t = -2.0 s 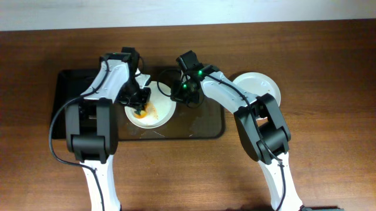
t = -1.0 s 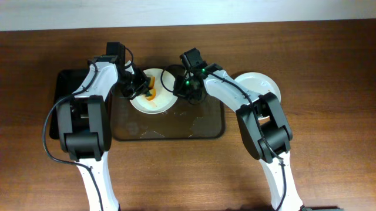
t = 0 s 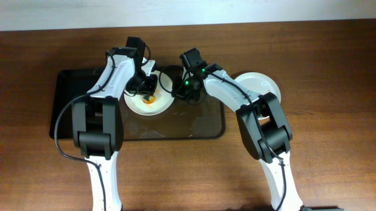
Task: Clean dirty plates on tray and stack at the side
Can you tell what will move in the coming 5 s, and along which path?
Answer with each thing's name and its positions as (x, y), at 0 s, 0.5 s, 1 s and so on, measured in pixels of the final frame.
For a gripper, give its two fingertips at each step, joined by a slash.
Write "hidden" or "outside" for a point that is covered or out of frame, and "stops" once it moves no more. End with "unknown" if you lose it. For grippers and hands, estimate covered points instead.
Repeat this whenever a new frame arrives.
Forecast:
white plate: (149, 93) (149, 92) (148, 96) (149, 96) (150, 91) (150, 90) (150, 93) (154, 96) (165, 97) (198, 89) (197, 76)
green and yellow sponge: (150, 95) (149, 94) (144, 105) (143, 104) (146, 91) (148, 90) (148, 96) (139, 91) (127, 83) (134, 84) (137, 88)
robot's left gripper: (152, 94)/(152, 94) (138, 94)/(138, 94) (162, 106)/(162, 106) (128, 97)/(128, 97) (147, 86)/(147, 86) (149, 90)/(149, 90) (148, 98)/(148, 98) (146, 102)/(146, 102) (127, 80)/(127, 80) (135, 80)/(135, 80) (137, 87)/(137, 87)
robot's right gripper: (174, 96)/(174, 96) (173, 96)/(173, 97) (173, 97)/(173, 97) (171, 98)/(171, 98) (174, 96)/(174, 96) (174, 96)/(174, 96) (174, 96)/(174, 96) (173, 96)/(173, 96) (190, 98)/(190, 98) (217, 81)/(217, 81) (209, 78)/(209, 78)

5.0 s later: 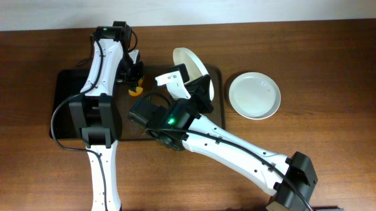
white plate: (194, 76) (238, 80) (258, 88) (253, 94) stops
green and yellow sponge: (137, 87) (139, 93) (145, 93) (137, 92) (104, 96) (87, 100) stops
robot's left gripper: (137, 86)/(137, 86) (139, 94)/(139, 94) (146, 93)/(146, 93) (144, 93)/(144, 93) (90, 79)/(90, 79) (75, 111)/(98, 99) (36, 78)/(67, 57) stops
robot's right gripper: (208, 77)/(208, 77) (280, 75)/(280, 75) (275, 99)/(281, 101) (257, 81)/(274, 86) (255, 82)/(278, 89) (254, 81)/(279, 89) (267, 77)/(298, 82) (286, 117)/(326, 112) (264, 120)/(297, 113) (261, 129)/(291, 125) (261, 129)/(291, 125)

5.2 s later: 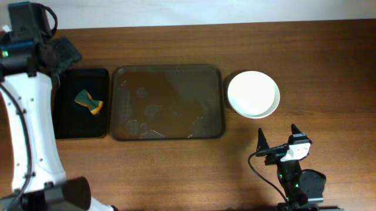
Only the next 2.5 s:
robot's left gripper: (37, 77)/(68, 56) (51, 119)/(86, 105) (79, 136)/(112, 131) (91, 131)/(123, 136) stops

